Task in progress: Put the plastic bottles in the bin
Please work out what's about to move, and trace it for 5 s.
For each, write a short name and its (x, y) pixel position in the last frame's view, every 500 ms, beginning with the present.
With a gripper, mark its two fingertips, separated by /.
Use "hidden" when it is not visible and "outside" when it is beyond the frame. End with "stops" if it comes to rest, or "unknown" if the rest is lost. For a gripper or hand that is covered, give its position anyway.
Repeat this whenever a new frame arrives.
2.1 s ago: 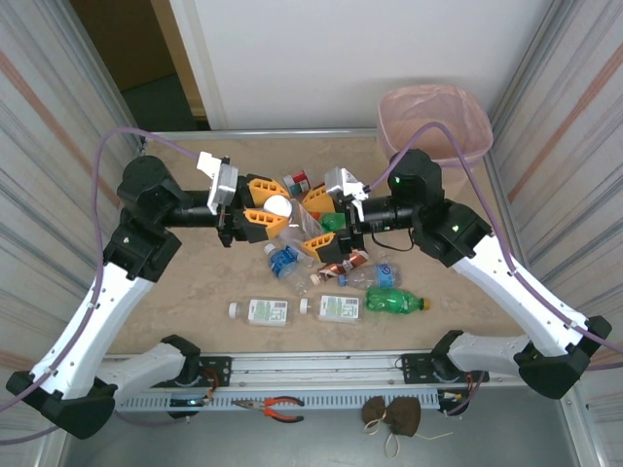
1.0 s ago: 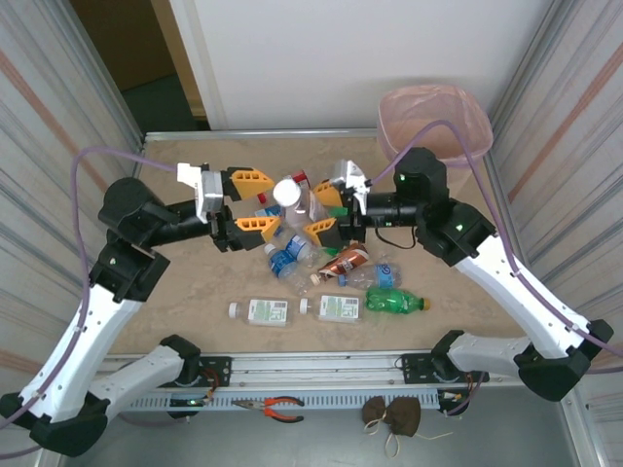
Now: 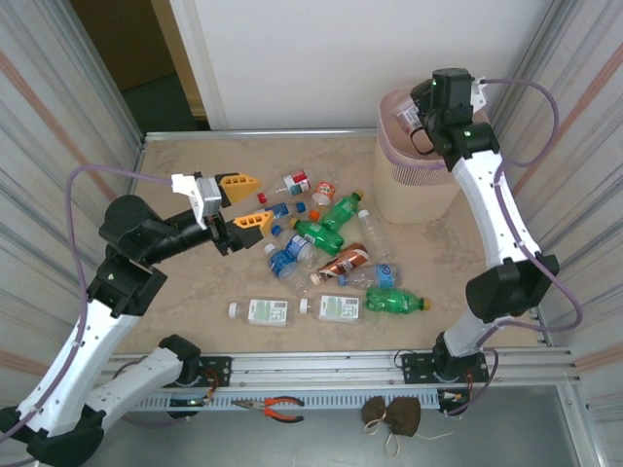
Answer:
clear bottle with white cap: (418, 110) (419, 127) (411, 139) hidden hidden hidden hidden hidden hidden hidden hidden
robot's left gripper: (260, 185)/(272, 214) (258, 189)/(271, 216) (263, 188)/(276, 213) (264, 189)/(277, 213) (260, 188)/(274, 209) (248, 208)/(265, 209) (224, 255)/(237, 238) (223, 303)/(231, 280) (234, 324)/(238, 297) (235, 318)/(237, 296) (235, 318)/(238, 301)
robot's right gripper: (426, 93)/(436, 114) (424, 117)/(424, 139) (409, 138)/(408, 157) (408, 141)/(406, 166) (421, 119)/(417, 148) (428, 99)/(429, 130) (440, 107)/(448, 138) (456, 112)/(465, 143) (458, 115)/(467, 146) (465, 114)/(473, 145) (464, 117)/(473, 147)

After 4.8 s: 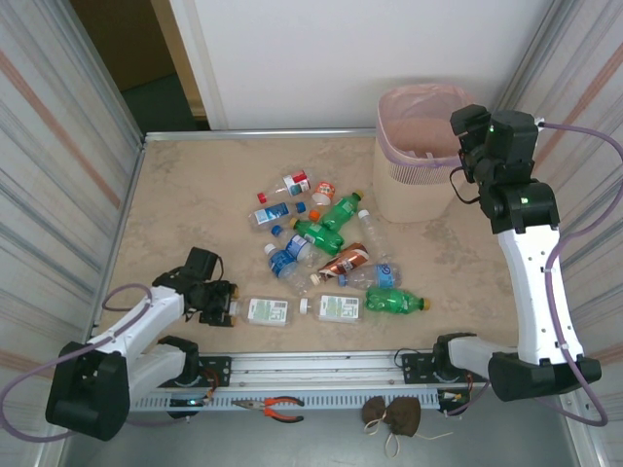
clear bottle with green and white label: (262, 311) (261, 308) (252, 281) (265, 250) (277, 232) (284, 235) (286, 237) (286, 238) (284, 237) (314, 189) (377, 129)
robot's left gripper: (235, 318)/(238, 299) (233, 314)/(236, 300) (221, 273)/(225, 261) (230, 221)/(237, 216) (262, 191)/(264, 201) (275, 202)/(273, 218) (275, 201)/(274, 218) (276, 202)/(274, 219) (275, 201)/(274, 219) (254, 190)/(262, 218) (252, 187)/(261, 213)
robot's right gripper: (464, 117)/(473, 147) (467, 116)/(475, 147) (455, 117)/(467, 144) (399, 115)/(414, 121) (334, 187)/(344, 155) (308, 240)/(308, 196) (290, 255)/(287, 217) (285, 253)/(283, 220) (285, 249)/(284, 222) (301, 204)/(311, 184) (385, 114)/(402, 124)

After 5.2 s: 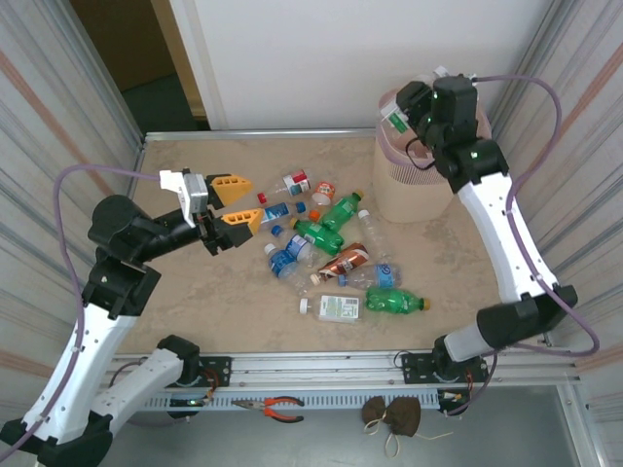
clear bottle with green and white label: (405, 110) (414, 126) (421, 139) hidden hidden hidden hidden hidden hidden hidden hidden
robot's left gripper: (252, 187)/(262, 212) (250, 190)/(260, 214) (246, 193)/(257, 216) (244, 194)/(256, 218) (243, 193)/(255, 216) (245, 190)/(259, 208) (250, 195)/(266, 202) (235, 211)/(250, 204) (250, 241)/(262, 231) (264, 251)/(273, 243) (269, 250)/(275, 244)
robot's right gripper: (410, 93)/(424, 112) (436, 110)/(440, 134) (428, 135)/(430, 156) (421, 153)/(422, 172) (424, 147)/(424, 175) (435, 116)/(438, 143) (438, 90)/(450, 112) (449, 109)/(465, 130) (449, 120)/(465, 140) (452, 120)/(468, 141) (454, 121)/(470, 141)

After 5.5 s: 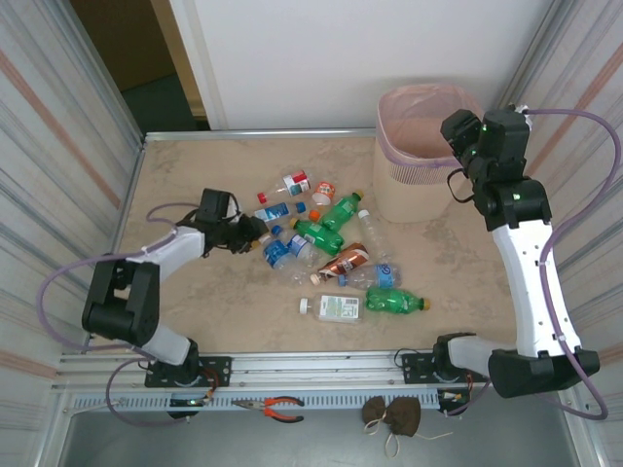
blue-label bottle with white cap: (283, 261) (280, 248) (277, 236) (274, 224) (277, 221) (277, 221) (323, 184) (380, 137) (420, 108) (410, 130) (403, 143)
robot's left gripper: (263, 238)/(269, 233) (249, 212)/(254, 209) (253, 187)/(257, 189) (259, 183)/(263, 189) (263, 182)/(267, 189) (263, 180)/(266, 187) (254, 175)/(263, 189) (246, 173)/(257, 189) (246, 173)/(257, 189) (244, 177)/(256, 192) (246, 181)/(257, 194)
robot's right gripper: (457, 120)/(473, 141) (415, 124)/(435, 133) (341, 172)/(358, 153) (290, 214)/(303, 188) (267, 229)/(277, 203) (264, 227)/(272, 206) (272, 217)/(281, 198) (347, 144)/(364, 135) (411, 101)/(428, 102) (397, 129)/(412, 132) (388, 156)/(403, 161)

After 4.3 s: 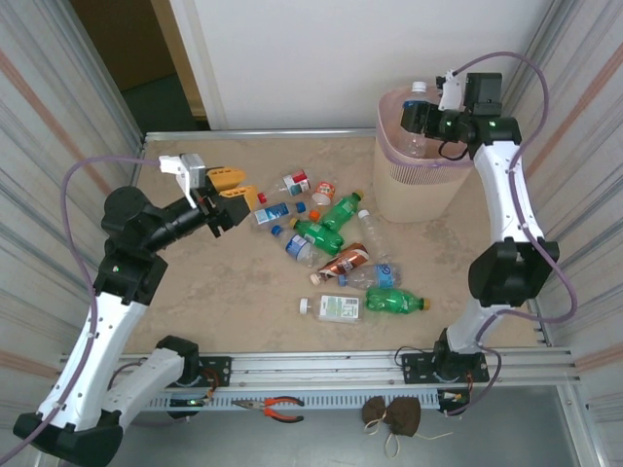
blue-label bottle with white cap: (415, 122) (403, 143) hidden hidden hidden hidden hidden hidden hidden hidden hidden
blue-label bottle with blue cap: (276, 213) (276, 213) (276, 213) (276, 213) (276, 213) (276, 213) (276, 213) (276, 213) (276, 213) (277, 213) (278, 196)
robot's left gripper: (244, 175)/(256, 190) (245, 180)/(257, 193) (246, 182)/(257, 195) (245, 182)/(257, 195) (252, 190)/(265, 198) (260, 195)/(273, 202) (249, 210)/(261, 225) (253, 216)/(263, 232) (257, 221)/(265, 235) (258, 224)/(264, 235) (255, 208)/(261, 220)
robot's right gripper: (403, 118)/(419, 121) (392, 148)/(406, 151) (386, 159)/(403, 164) (390, 152)/(410, 158) (410, 132)/(435, 135) (430, 124)/(462, 124) (430, 143)/(462, 143) (431, 145)/(463, 144) (429, 149)/(461, 149) (433, 151)/(466, 150) (437, 152)/(470, 151)

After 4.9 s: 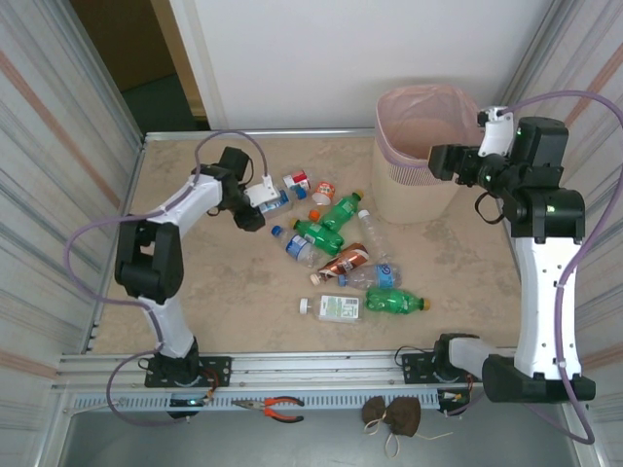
blue-label bottle with blue cap: (276, 201) (285, 175) (294, 161) (305, 167) (315, 171) (317, 172) (360, 128) (401, 93) (431, 104) (421, 141) (413, 160)
robot's left gripper: (255, 213)/(261, 224) (269, 192)/(276, 203) (295, 184)/(297, 198) (312, 183)/(310, 200) (327, 195)/(322, 214) (328, 193)/(324, 212) (311, 178)/(314, 211) (294, 184)/(304, 214) (293, 184)/(303, 214) (295, 190)/(305, 219) (295, 193)/(306, 219)
robot's right gripper: (436, 151)/(468, 151) (426, 160)/(452, 157) (361, 186)/(378, 163) (327, 189)/(342, 154) (312, 189)/(323, 154) (311, 188)/(318, 163) (318, 172)/(327, 150) (397, 97)/(414, 91) (425, 111)/(440, 111) (416, 153)/(431, 154) (407, 177)/(423, 177)

